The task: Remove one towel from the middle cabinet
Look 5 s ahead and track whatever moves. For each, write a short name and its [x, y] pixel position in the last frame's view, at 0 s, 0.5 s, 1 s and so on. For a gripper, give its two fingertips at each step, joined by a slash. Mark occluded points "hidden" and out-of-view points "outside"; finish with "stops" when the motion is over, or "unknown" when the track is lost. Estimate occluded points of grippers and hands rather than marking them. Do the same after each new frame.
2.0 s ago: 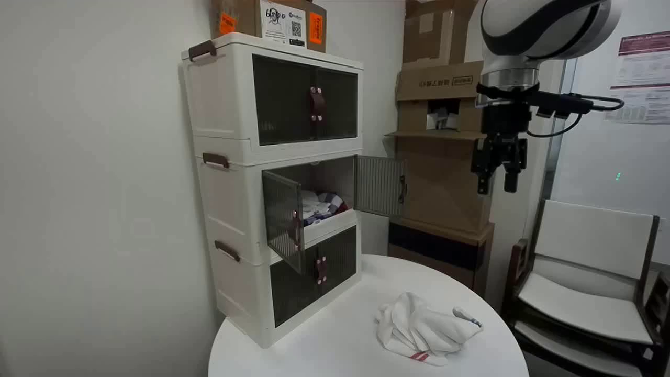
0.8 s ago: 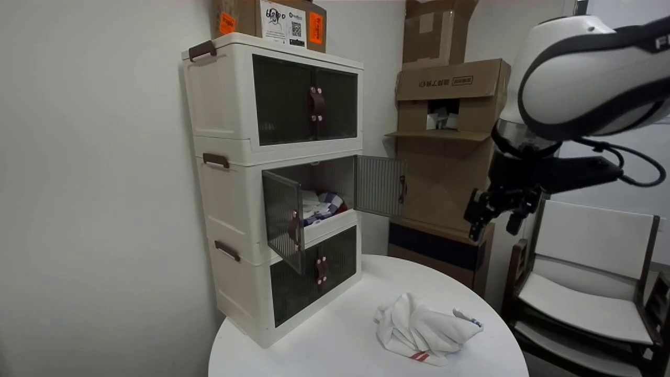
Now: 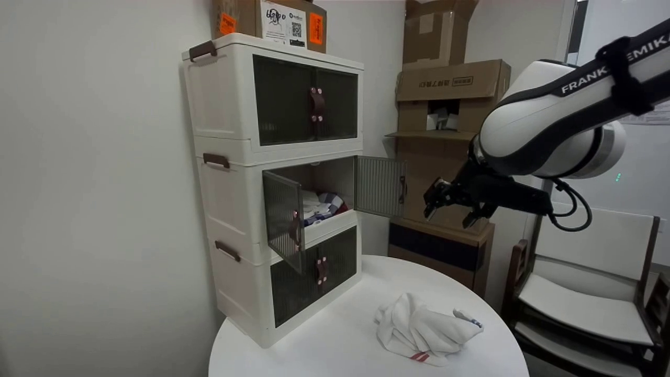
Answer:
gripper: [462, 223]/[427, 217] [463, 220]/[428, 213] [456, 228]/[423, 220] [425, 224]/[395, 220] [386, 216]/[360, 213] [354, 209]/[328, 206] [345, 204]/[321, 203] [346, 208]/[322, 207] [357, 213]/[333, 214] [344, 218]/[320, 220] [332, 215]/[308, 219]

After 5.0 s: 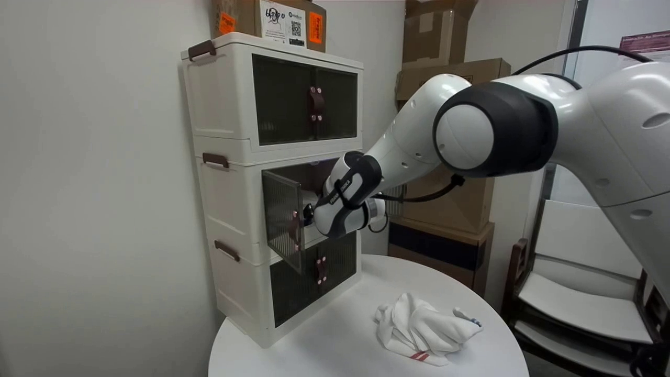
gripper: [332, 215]/[308, 219] [324, 211]/[301, 216] [322, 206]/[300, 211] [320, 203]/[299, 209] [316, 205]/[295, 211] [314, 199]/[293, 205] [313, 198]/[294, 206] [318, 194]/[299, 202] [323, 197]/[315, 201] [318, 199]/[316, 200] [313, 201]/[311, 202]

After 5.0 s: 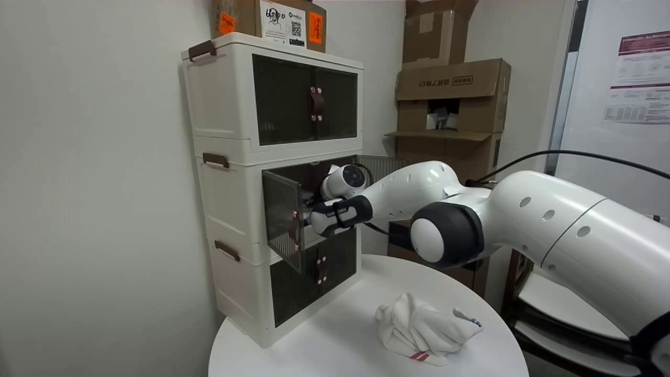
white towel with blue stripes: [308, 202] [308, 201] [311, 198] [318, 192] [355, 168] [358, 156] [369, 189] [374, 240] [380, 278] [391, 296] [403, 314]
gripper: [313, 201]/[311, 202] [310, 197]/[309, 197] [309, 206]/[307, 206] [330, 192]/[328, 192] [370, 133]/[368, 133] [364, 109]/[362, 109] [372, 140]/[370, 140] [386, 197]/[384, 197] [396, 251]/[393, 251] [424, 278]/[421, 278] [454, 275]/[447, 276]

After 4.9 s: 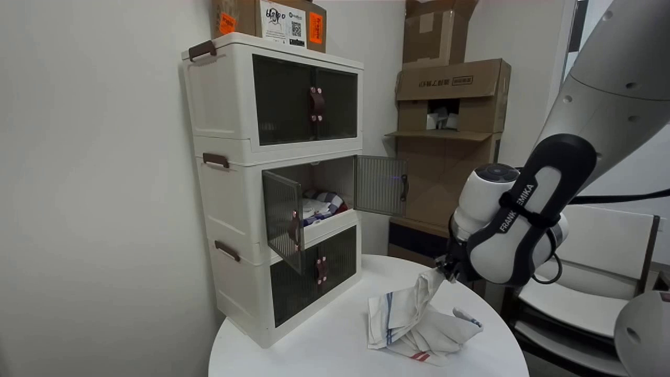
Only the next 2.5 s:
white towel with blue stripes: [401, 312] [413, 326] stops
gripper: [451, 276]/[446, 277] [448, 268]/[427, 273] [414, 279]/[381, 281] [422, 254]/[392, 261] [437, 209]/[417, 224] unknown

